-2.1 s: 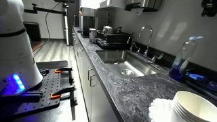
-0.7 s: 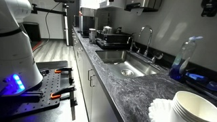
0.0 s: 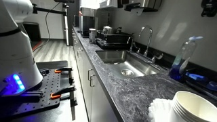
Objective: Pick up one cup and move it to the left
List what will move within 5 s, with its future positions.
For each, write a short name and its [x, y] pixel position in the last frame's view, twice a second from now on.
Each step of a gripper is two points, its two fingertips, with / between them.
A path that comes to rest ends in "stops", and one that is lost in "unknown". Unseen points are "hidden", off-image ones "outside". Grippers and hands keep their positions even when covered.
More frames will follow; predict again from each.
gripper: [126, 4]/[121, 8] [133, 9]/[127, 11] [154, 38]/[145, 34] [181, 58]/[157, 51] [186, 64]/[156, 55] [184, 68]/[155, 58] [187, 80]/[154, 67] [189, 91]/[157, 75] [194, 98]/[166, 83] [184, 97]/[173, 91] [180, 96]/[177, 94]

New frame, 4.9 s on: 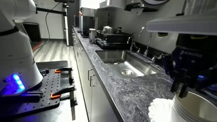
white paper cup: [195, 110] [195, 111] [201, 110] [210, 110] [206, 107] [186, 107] [176, 103] [170, 102] [177, 107] [187, 108] [198, 108]
stack of white paper cups: [192, 114] [192, 115] [198, 114] [208, 114] [203, 112] [185, 111] [175, 109] [170, 108] [176, 113] [183, 113] [190, 114]
gripper: [183, 97]/[174, 92] [179, 95]/[178, 95] [187, 94]/[186, 94] [201, 95]/[200, 94] [196, 91]/[194, 90] [171, 89]/[170, 88] [162, 86]/[161, 86] [155, 86]/[154, 85] [161, 89]/[161, 89] [172, 92]/[171, 92] [182, 91]/[181, 90]

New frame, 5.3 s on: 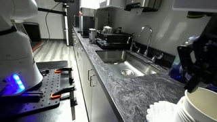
white paper cup: [203, 108] hidden hidden hidden hidden [207, 57] [176, 58] [164, 61] [161, 60] [152, 66] [145, 74]
stack of white paper cups: [193, 114] [204, 115] [211, 116] [210, 116] [208, 116] stops
white fluted coffee filters: [170, 116] [175, 118] [178, 118] stops
gripper: [190, 91]/[189, 91] [212, 90]/[210, 89] outside outside outside [195, 33]/[194, 33] [158, 42]/[157, 42] [152, 45]/[151, 45] [150, 45]/[149, 45] [143, 52]/[142, 52] [138, 61]/[137, 61]

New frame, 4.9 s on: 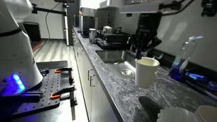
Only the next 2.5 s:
white paper cup: [146, 72] [143, 79] [145, 81] stops
gripper: [139, 59]/[138, 59] [137, 66]/[136, 66] [138, 68]/[138, 68] [140, 70]/[139, 69] [143, 71]/[136, 67] [153, 64]/[136, 58]

